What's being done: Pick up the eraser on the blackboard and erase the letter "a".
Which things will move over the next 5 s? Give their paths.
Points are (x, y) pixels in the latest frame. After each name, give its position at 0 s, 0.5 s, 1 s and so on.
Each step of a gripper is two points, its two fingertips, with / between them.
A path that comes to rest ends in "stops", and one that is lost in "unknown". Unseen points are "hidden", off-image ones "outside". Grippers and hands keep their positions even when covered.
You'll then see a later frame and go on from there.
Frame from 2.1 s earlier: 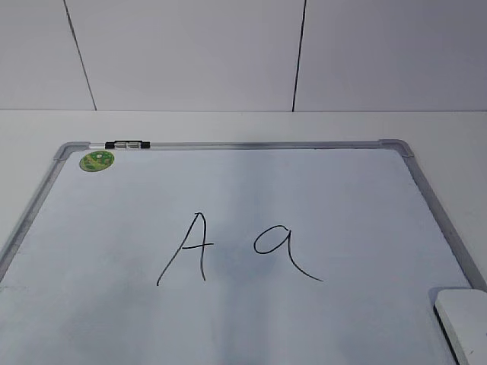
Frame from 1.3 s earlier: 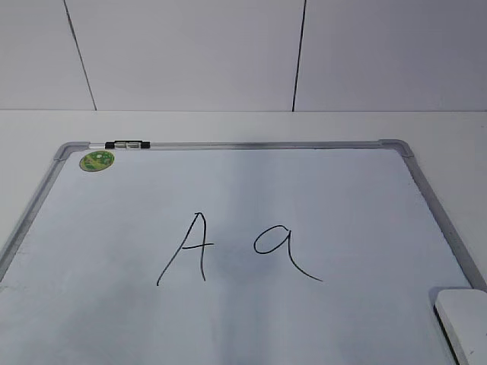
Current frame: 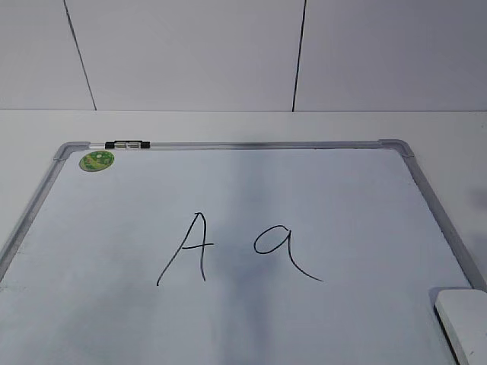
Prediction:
robot's right gripper: outside outside outside outside outside outside outside (477, 352)/outside (477, 353)/outside (470, 348)/outside (473, 351)/outside

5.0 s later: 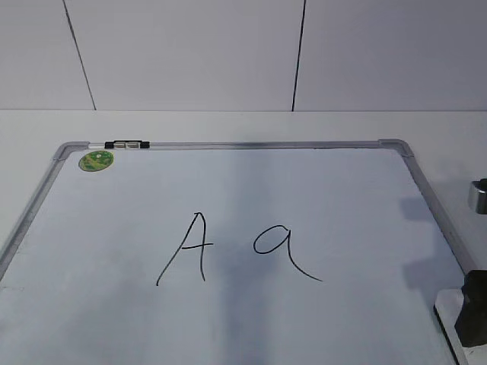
white board eraser: (476, 341) (476, 341) (476, 341) (476, 341) (476, 341) (476, 341) (476, 341) (476, 341) (477, 343) (481, 340) (485, 313)
robot's right gripper: (471, 350)/outside (478, 357)/outside (473, 359)/outside (469, 363)/outside outside outside outside outside outside outside outside

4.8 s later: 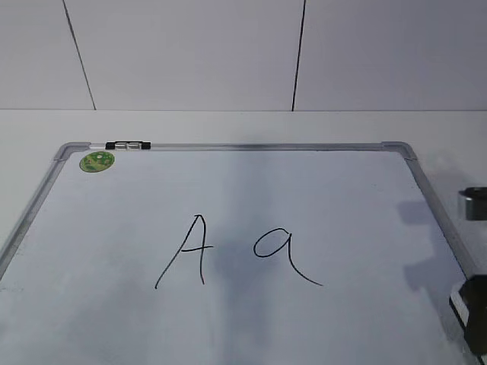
white board eraser: (485, 335) (485, 288) (485, 240) (485, 221) (485, 221) (484, 221) (484, 221) (484, 221) (484, 221) (471, 221) (398, 233)
robot's left gripper: outside outside outside outside/(10, 214) (19, 221)/(42, 223) (30, 220)/(46, 220) (39, 227)/(53, 227) (36, 228)/(49, 228) (47, 230)/(52, 230) stops
robot's right gripper: outside (479, 250)/outside (475, 224)/outside (476, 225)/outside (475, 225)/outside (471, 224)/outside (470, 224)/outside (470, 224)/outside (469, 224)/outside (467, 223)/outside (365, 248)/(409, 230)

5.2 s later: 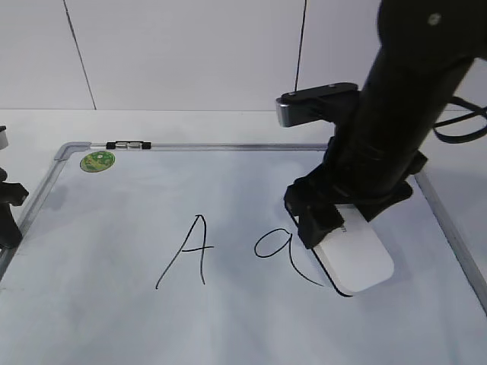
white board eraser: (340, 244) (309, 255) (290, 262) (289, 262) (295, 257) (311, 241) (278, 270) (315, 242) (303, 251) (316, 238) (369, 191)
robot's right gripper: (311, 243)/(351, 224) (275, 256)/(309, 236) (261, 268)/(293, 246) (260, 267)/(293, 244) (238, 285)/(268, 256) (280, 249)/(312, 230) (247, 277)/(277, 249) (291, 244)/(323, 226) (263, 266)/(294, 242) (303, 243)/(335, 228) (348, 161)/(386, 143)

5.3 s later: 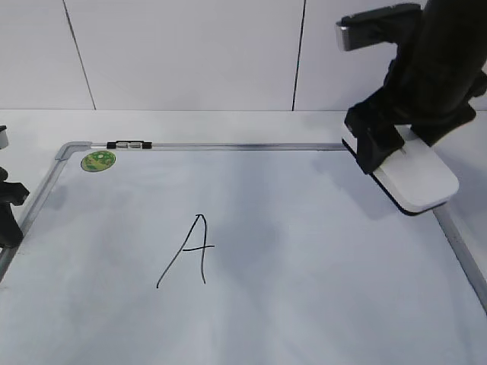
white board eraser: (399, 164) (415, 198) (431, 232) (436, 240) stops
robot's left gripper: (47, 230)/(51, 230) (47, 230)/(51, 230) (47, 231)/(51, 230) (47, 231)/(51, 230) (47, 231)/(51, 230) (38, 205)/(63, 203) outside/(15, 86) outside outside outside outside
robot's right gripper: (370, 167)/(411, 149) (422, 228)/(466, 219) (409, 238)/(451, 235) (408, 240)/(455, 237) (427, 176)/(479, 173) (453, 145)/outside outside outside outside outside outside

